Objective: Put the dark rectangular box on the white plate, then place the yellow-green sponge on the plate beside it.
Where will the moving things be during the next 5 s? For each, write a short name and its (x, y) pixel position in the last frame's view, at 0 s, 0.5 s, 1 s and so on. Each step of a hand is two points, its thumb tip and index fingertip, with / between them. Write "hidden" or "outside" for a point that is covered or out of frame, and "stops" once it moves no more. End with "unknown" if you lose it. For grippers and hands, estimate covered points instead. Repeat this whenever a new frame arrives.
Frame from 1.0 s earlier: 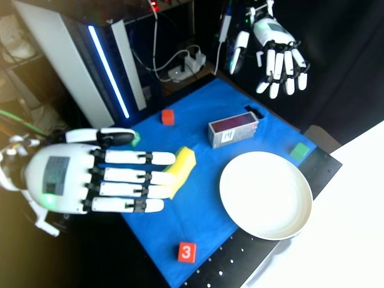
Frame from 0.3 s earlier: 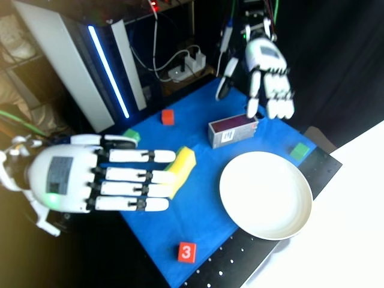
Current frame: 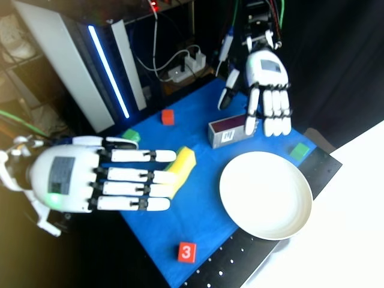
dark rectangular box: (233, 130) (233, 128) (246, 134) (268, 146) (272, 187) (275, 196) stops
yellow-green sponge: (178, 172) (178, 172) (178, 172) (178, 172) (178, 172) (178, 172) (178, 172) (178, 170) (190, 165) (220, 159) (244, 156)
left robot hand: (137, 146)/(175, 156) (136, 146)/(175, 157) (137, 147)/(176, 159) (139, 148)/(177, 161) (149, 145)/(190, 153) (151, 148)/(191, 157) (159, 165)/(195, 172) (163, 178)/(191, 186) (177, 174)/(201, 182) (206, 170)/(231, 180) (230, 164)/(262, 176)
right robot hand: (221, 109)/(248, 133) (229, 114)/(245, 131) (244, 122)/(259, 137) (263, 132)/(283, 148) (274, 162)/(308, 193) (256, 148)/(302, 181) (232, 113)/(279, 129) (220, 101)/(263, 110) (219, 99)/(265, 109) (219, 98)/(264, 106) (219, 95)/(263, 102)

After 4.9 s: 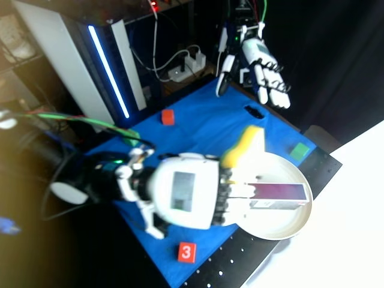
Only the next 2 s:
yellow-green sponge: (244, 155) (245, 162) (246, 167) stops
left robot hand: (229, 167)/(256, 178) (234, 152)/(286, 172) (233, 140)/(300, 161) (206, 128)/(267, 140) (166, 115)/(215, 118)
right robot hand: (219, 96)/(263, 103) (218, 93)/(262, 99) (217, 92)/(262, 96) (220, 85)/(269, 83) (226, 73)/(280, 57)

